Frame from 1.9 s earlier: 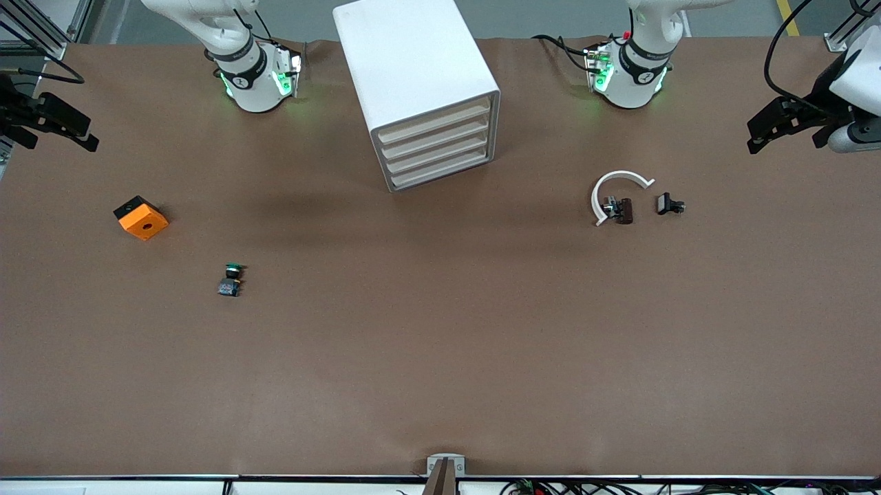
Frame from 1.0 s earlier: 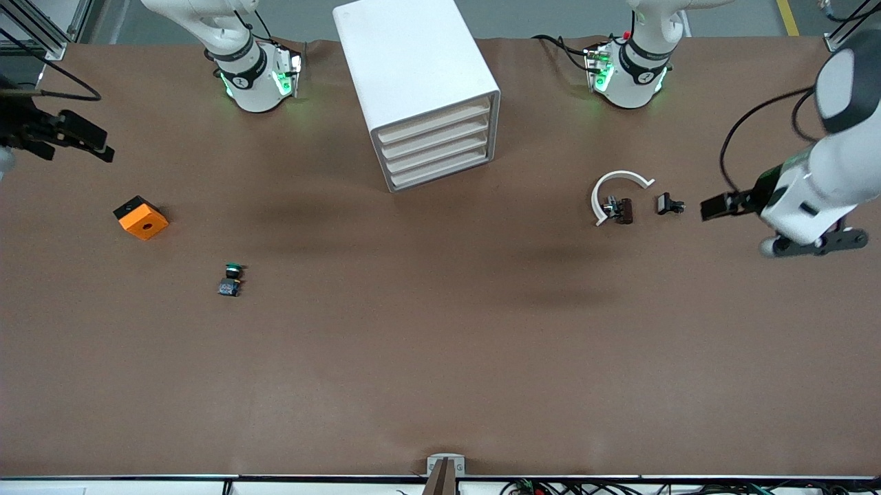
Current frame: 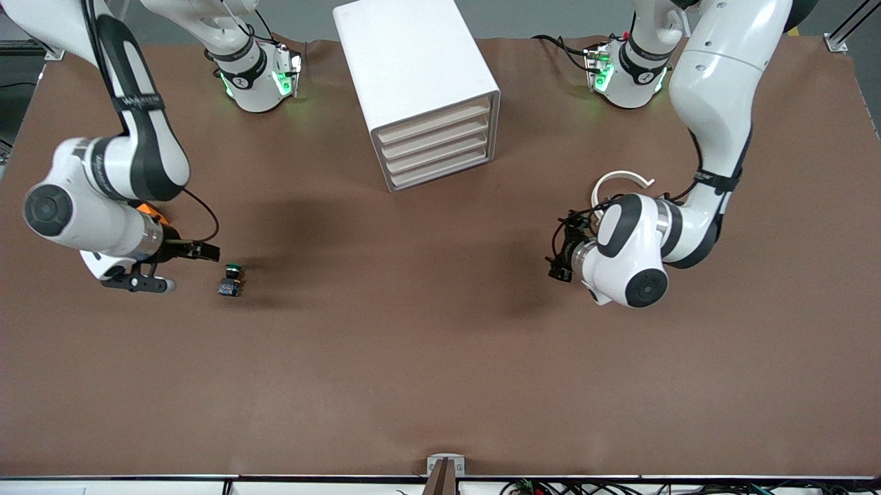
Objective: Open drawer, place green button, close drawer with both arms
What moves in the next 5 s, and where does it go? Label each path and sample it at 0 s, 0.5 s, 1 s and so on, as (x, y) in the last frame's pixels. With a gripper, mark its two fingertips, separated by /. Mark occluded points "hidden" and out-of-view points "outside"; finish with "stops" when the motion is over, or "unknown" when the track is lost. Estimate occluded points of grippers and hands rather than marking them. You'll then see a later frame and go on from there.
green push button: (231, 281) (231, 281) (231, 281) (231, 281) (231, 281) (230, 278) (230, 270) (240, 228) (325, 194) (397, 175) (422, 190)
white drawer: (436, 153) (436, 153) (436, 153) (436, 153) (436, 153) (438, 155) (440, 158) (446, 170) (448, 174) stops
robot's left gripper: (549, 257)/(560, 221) (499, 232)/(499, 199) (463, 196)/(461, 173) (447, 173)/(445, 160) (439, 161)/(437, 148) (437, 155)/(437, 151) (443, 169)/(442, 165) (454, 191)/(453, 187) (463, 216)/(461, 206) (493, 245)/(491, 213) (558, 267)/(569, 229)
robot's right gripper: (176, 253)/(214, 257) (204, 268)/(239, 273) (214, 276)/(248, 283) (215, 278)/(246, 285) (225, 282)/(239, 285) (221, 285)/(235, 288) (222, 273)/(238, 276) (234, 226)/(251, 233) (315, 177)/(330, 189) (390, 162)/(399, 178) (419, 180)/(426, 196)

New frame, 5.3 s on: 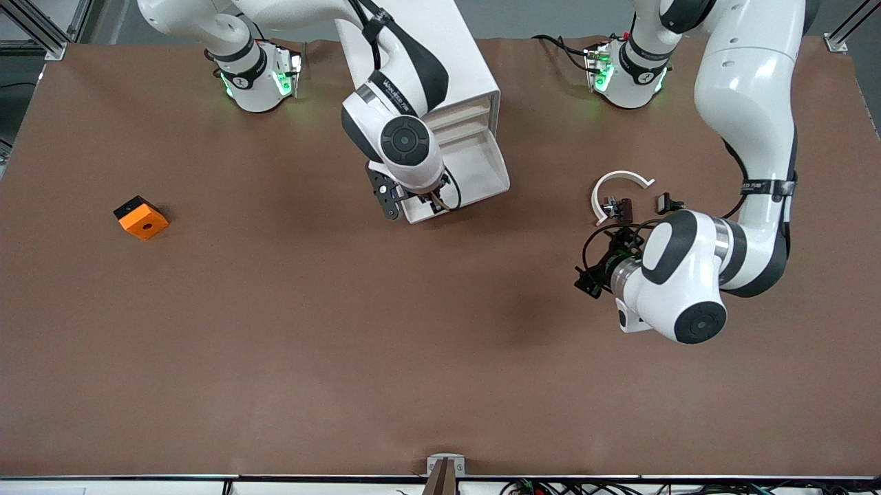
green push button: (435, 198) (448, 191) (453, 186) (450, 184) (444, 179) (440, 168) (429, 150) hidden hidden hidden hidden
white drawer: (450, 177) (450, 177) (450, 177) (450, 177) (450, 177) (443, 169) (438, 155) stops
robot's left gripper: (579, 268)/(605, 235) (576, 271)/(614, 252) (535, 258)/(572, 247) (508, 234)/(544, 227) (492, 218)/(526, 210) (466, 196)/(500, 188) (449, 171)/(482, 164) (445, 162)/(478, 154) (449, 185)/(482, 174) (522, 262)/(554, 241) (620, 295)/(654, 269)
robot's right gripper: (427, 182)/(434, 197) (437, 173)/(443, 187) (442, 171)/(448, 185) (439, 164)/(451, 189) (429, 137)/(449, 171) (368, 125)/(397, 160) (273, 121)/(314, 148) (183, 138)/(231, 151) (116, 162)/(166, 167) (62, 179)/(113, 182) (40, 176)/(95, 179)

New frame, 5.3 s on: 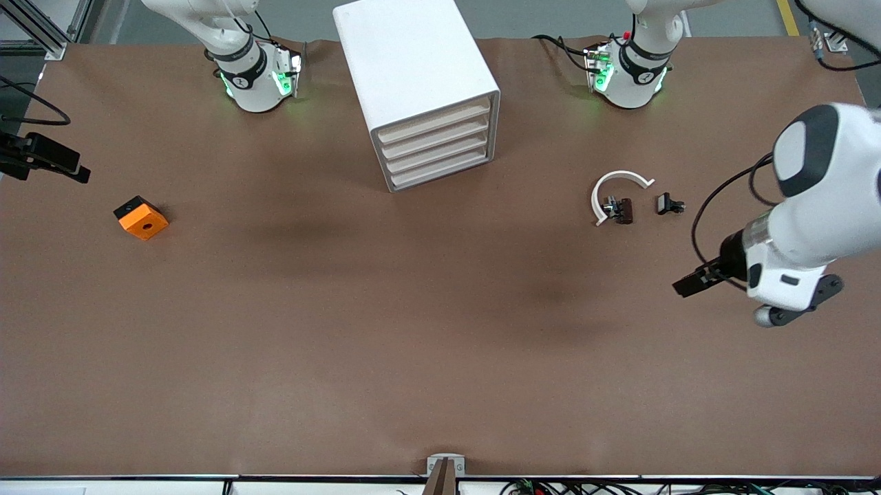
robot's left gripper: (679, 289)/(718, 266) (746, 226)/(800, 213) (761, 154)/(825, 150) (740, 129)/(801, 129) (754, 130)/(814, 127) (764, 141)/(823, 136) (766, 144)/(825, 139) (765, 149)/(824, 144) (764, 151)/(823, 146) stops

